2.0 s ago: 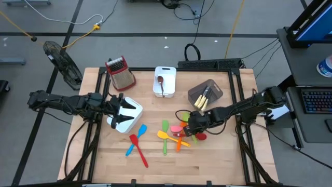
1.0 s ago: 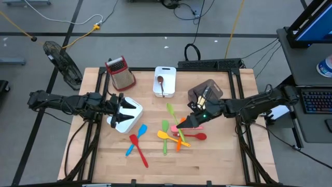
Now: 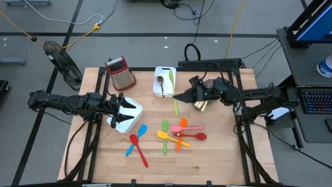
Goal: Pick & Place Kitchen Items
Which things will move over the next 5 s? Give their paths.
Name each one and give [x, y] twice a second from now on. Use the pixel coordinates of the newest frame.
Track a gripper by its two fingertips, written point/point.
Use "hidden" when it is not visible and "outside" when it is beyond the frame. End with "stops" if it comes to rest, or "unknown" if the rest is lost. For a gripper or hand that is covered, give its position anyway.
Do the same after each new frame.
lime green spoon: [173, 92] [176, 77] [168, 72] [166, 74] [166, 79] [166, 83] stops
robot's left gripper: [137, 108]/[134, 117] [137, 108]/[135, 117] [136, 102]/[136, 112] stops
robot's right gripper: [174, 97]/[174, 97] [175, 82]/[175, 82] [168, 77]/[168, 77] [165, 79]/[166, 79] [166, 84]/[167, 84] [165, 87]/[166, 88] [163, 82]/[165, 83] [160, 80]/[162, 82] [156, 92]/[157, 92] [163, 117]/[163, 117] [172, 129]/[172, 129]

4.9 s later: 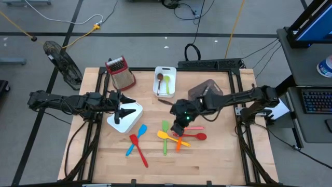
red spoon: [191, 136] [191, 136] [191, 136] [191, 136] [191, 136] [191, 136] [191, 136] [192, 136] [193, 135] [186, 131] [179, 126]
robot's left gripper: [136, 101]/[136, 110] [137, 99]/[136, 107] [145, 102]/[145, 109] [151, 104]/[152, 112] [155, 108]/[156, 116] stops
robot's right gripper: [171, 129]/[171, 129] [186, 126]/[186, 126] [196, 128]/[197, 127] [199, 136]/[199, 131] [198, 141]/[197, 136] [195, 142]/[194, 136] [196, 141]/[195, 136] [197, 139]/[197, 135] [196, 139]/[196, 138] [193, 140]/[193, 139] [183, 128]/[183, 127]

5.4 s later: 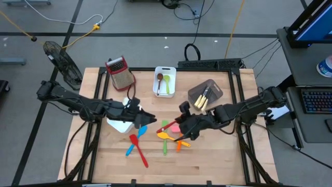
red spoon: [173, 123] [171, 123] [169, 123] [167, 123] [168, 123] [161, 112] [160, 99] [159, 86] [159, 81] [161, 81] [162, 82]
robot's left gripper: [156, 116]/[157, 120] [159, 120]/[161, 122] [166, 124]/[169, 126] [167, 129]/[171, 131] [169, 130]/[169, 131] [160, 122]/[161, 122] [160, 102]/[160, 102] [161, 89]/[161, 89] [167, 90]/[168, 89] [167, 92]/[168, 91] [167, 88]/[169, 87]
robot's right gripper: [176, 121]/[176, 120] [175, 119]/[174, 118] [171, 118]/[171, 117] [171, 118]/[171, 117] [171, 119]/[170, 117] [173, 122]/[171, 116] [178, 122]/[178, 116] [180, 126]/[180, 120] [183, 126]/[182, 120] [186, 127]/[185, 121] [186, 127]/[185, 121]

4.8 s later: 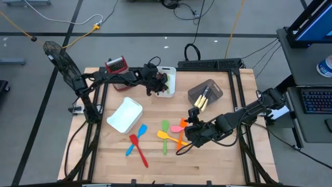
robot's left gripper: [167, 89]/[168, 88] [167, 89]/[171, 86] [169, 93]/[174, 88] [170, 91]/[173, 88] [168, 116]/[171, 118] [151, 138]/[158, 139] [130, 145]/[140, 143] [132, 146]/[142, 144] [136, 151]/[146, 149] [135, 157]/[145, 153] [136, 161]/[147, 158]
robot's right gripper: [186, 127]/[185, 121] [186, 127]/[185, 121] [186, 127]/[185, 121] [188, 126]/[187, 121] [188, 126]/[187, 120] [188, 126]/[187, 121] [188, 126]/[187, 121] [190, 129]/[189, 123] [200, 125]/[199, 119] [205, 123]/[203, 117] [205, 123]/[203, 117]

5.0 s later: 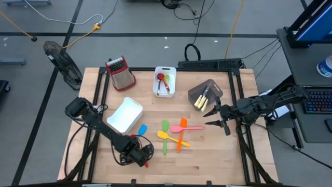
red spatula: [139, 149] [139, 149] [139, 149] [138, 149] [137, 150] [138, 149] [138, 148] [136, 141] [137, 141] [139, 140] [140, 139]
robot's left gripper: [136, 161]/[147, 158] [136, 160]/[146, 157] [137, 159]/[146, 156] [137, 157]/[142, 155] [141, 155]/[141, 155] [139, 155]/[140, 155] [139, 154]/[140, 154] [139, 148]/[139, 148] [138, 149]/[139, 149] [140, 146]/[141, 146] [140, 146]/[142, 145]

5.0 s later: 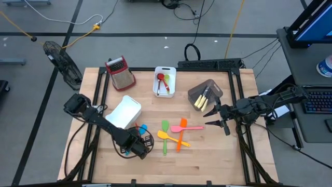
red spatula: [140, 139] [140, 139] [141, 138] [144, 136] [137, 130] [122, 124] [116, 120] [118, 116] [119, 115] stops
robot's left gripper: [140, 146]/[142, 145] [140, 147]/[143, 146] [142, 146]/[143, 146] [145, 144]/[145, 144] [141, 135]/[141, 135] [123, 131]/[123, 131] [116, 127]/[116, 127] [111, 121]/[111, 121] [113, 117]/[113, 117] [112, 119]/[112, 119] [115, 120]/[115, 120]

